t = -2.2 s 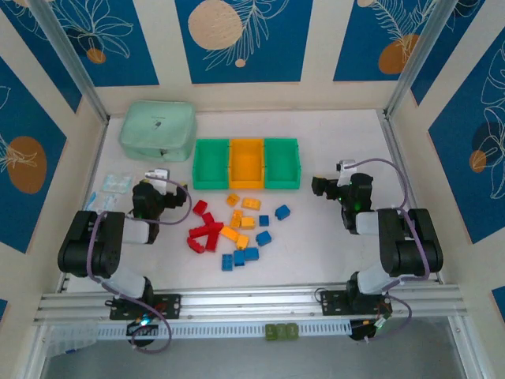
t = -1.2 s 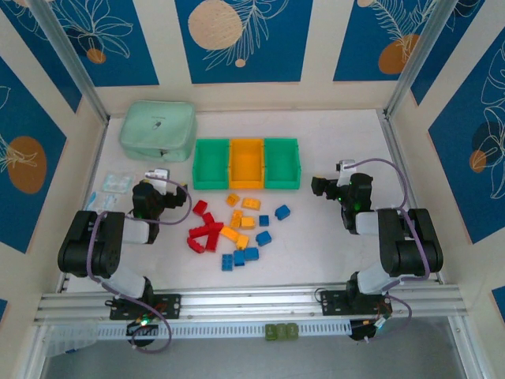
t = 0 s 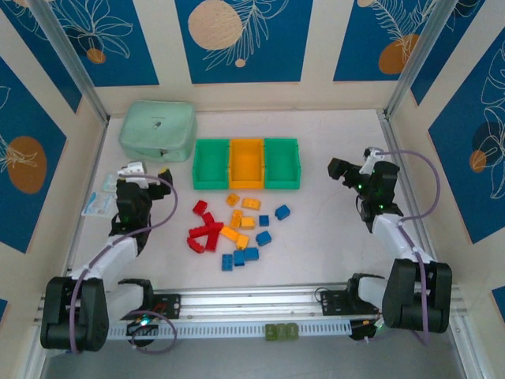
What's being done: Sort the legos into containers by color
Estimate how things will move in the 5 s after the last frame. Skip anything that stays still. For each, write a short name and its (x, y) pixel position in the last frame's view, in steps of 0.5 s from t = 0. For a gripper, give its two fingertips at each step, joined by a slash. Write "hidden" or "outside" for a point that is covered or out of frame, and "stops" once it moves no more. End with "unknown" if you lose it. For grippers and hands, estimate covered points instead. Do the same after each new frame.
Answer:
small red lego brick: (208, 219) (208, 219) (208, 219) hidden hidden hidden (207, 216) hidden hidden (219, 167) (219, 166)
robot's left gripper: (133, 174)/(162, 170) (141, 182)/(166, 171) (176, 205)/(201, 199) (193, 218)/(216, 214) (199, 220)/(218, 217) (203, 217)/(215, 216) (204, 212)/(212, 211) (206, 179)/(214, 179) (210, 152)/(218, 152) (209, 153)/(222, 154) (196, 171)/(211, 170)
robot's right gripper: (336, 161)/(359, 168) (334, 169)/(353, 184) (289, 190)/(312, 194) (259, 215)/(283, 212) (253, 212)/(277, 208) (253, 213)/(277, 209) (253, 213)/(276, 209) (253, 195)/(278, 192) (259, 188)/(283, 187) (261, 186)/(286, 185) (256, 196)/(281, 192)

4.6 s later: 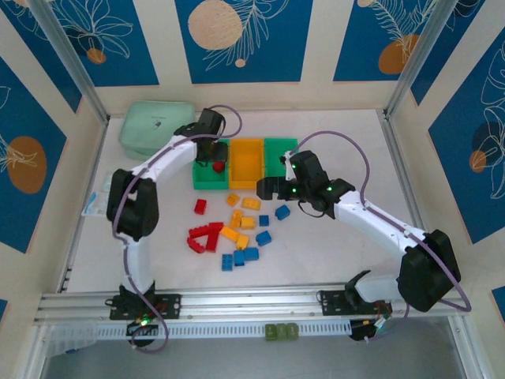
small red lego brick: (200, 207) hidden hidden hidden hidden hidden hidden hidden (211, 178) stops
robot's left gripper: (208, 155)/(221, 156) (193, 178)/(208, 177) (190, 202)/(207, 202) (194, 207)/(209, 206) (196, 207)/(205, 207) (194, 198)/(202, 198) (202, 163)/(210, 163) (204, 159)/(217, 160) (197, 168)/(212, 168) (196, 212)/(211, 212) (202, 235)/(216, 237)
robot's right gripper: (262, 187)/(287, 186) (254, 200)/(278, 195) (240, 218)/(263, 210) (241, 216)/(265, 209) (244, 213)/(268, 206) (250, 201)/(274, 197) (247, 187)/(270, 184) (246, 190)/(270, 187) (248, 198)/(271, 193) (241, 221)/(263, 212) (245, 233)/(268, 224)

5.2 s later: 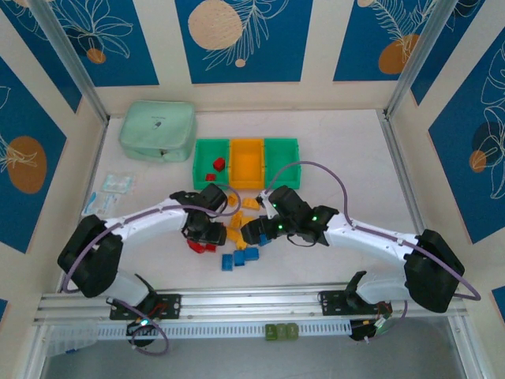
long red lego brick: (212, 241) (212, 241) (209, 233) hidden (211, 159) (210, 162) (211, 163) (211, 163) (211, 163) (211, 163) hidden
robot's left gripper: (206, 240)/(220, 242) (208, 240)/(219, 242) (206, 231)/(215, 232) (201, 175)/(210, 176) (205, 156)/(216, 157) (199, 155)/(215, 156) (187, 193)/(205, 192) (176, 239)/(196, 235) (184, 248)/(203, 239) (189, 248)/(199, 244) (185, 248)/(191, 246)
robot's right gripper: (246, 233)/(268, 223) (246, 232)/(268, 222) (246, 227)/(268, 218) (250, 200)/(273, 195) (254, 195)/(277, 191) (254, 196)/(277, 191) (247, 206)/(269, 198) (235, 237)/(253, 221) (231, 239)/(247, 220) stops

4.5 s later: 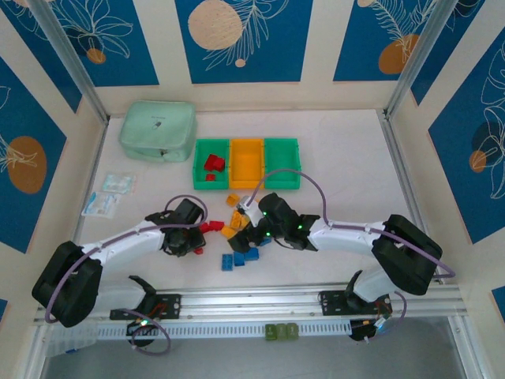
curved red lego brick: (195, 246) hidden hidden hidden (210, 156) (205, 159) stops
robot's left gripper: (189, 248)/(199, 244) (185, 248)/(191, 246) (182, 211)/(188, 209) (207, 157)/(212, 156) (209, 148)/(220, 147) (195, 181)/(209, 180) (192, 217)/(211, 216) (193, 229)/(214, 229) (190, 238)/(209, 238) (190, 240)/(201, 240) (191, 233)/(197, 233)
robot's right gripper: (231, 239)/(247, 220) (231, 239)/(247, 220) (230, 222)/(249, 207) (247, 203)/(270, 195) (253, 203)/(276, 196) (246, 216)/(267, 207) (239, 233)/(261, 224) (238, 232)/(260, 224) (237, 232)/(260, 224) (237, 231)/(260, 224) (238, 226)/(261, 220)

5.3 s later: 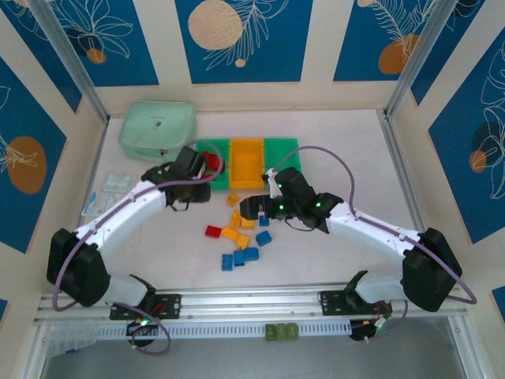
medium red lego brick: (213, 231) (213, 231) (213, 231) (213, 231) (213, 231) hidden hidden hidden (211, 157) (207, 156) (205, 156)
robot's left gripper: (199, 194)/(205, 194) (211, 155)/(216, 155) (205, 162)/(219, 162) (197, 203)/(217, 204) (199, 225)/(220, 227) (204, 233)/(219, 234) (201, 230)/(213, 231) (207, 187)/(219, 187) (207, 153)/(221, 152) (204, 154)/(225, 152) (191, 195)/(217, 192)
robot's right gripper: (243, 208)/(266, 205) (251, 191)/(274, 190) (246, 193)/(269, 191) (239, 205)/(261, 201) (238, 210)/(261, 205) (239, 209)/(263, 205) (239, 209)/(263, 204) (244, 204)/(268, 201) (253, 200)/(277, 197) (252, 208)/(276, 203) (242, 214)/(267, 205)

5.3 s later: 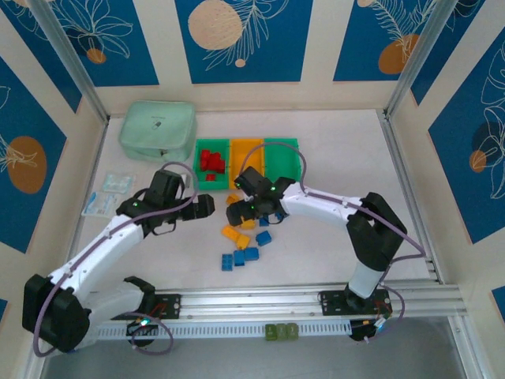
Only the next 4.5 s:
small yellow lego brick: (248, 223) (248, 223) hidden hidden hidden hidden (246, 157) stops
robot's left gripper: (185, 210)/(210, 205) (181, 220)/(206, 212) (181, 221)/(206, 213) (181, 218)/(206, 210) (186, 204)/(211, 197) (187, 201)/(212, 194) (186, 207)/(210, 198) (184, 218)/(207, 208) stops
robot's right gripper: (236, 217)/(258, 209) (240, 220)/(258, 213) (244, 224)/(257, 219) (245, 218)/(256, 214) (245, 166)/(255, 164) (244, 165)/(260, 160) (248, 199)/(267, 190) (247, 214)/(266, 203) (247, 205)/(265, 195) (245, 208)/(256, 201)

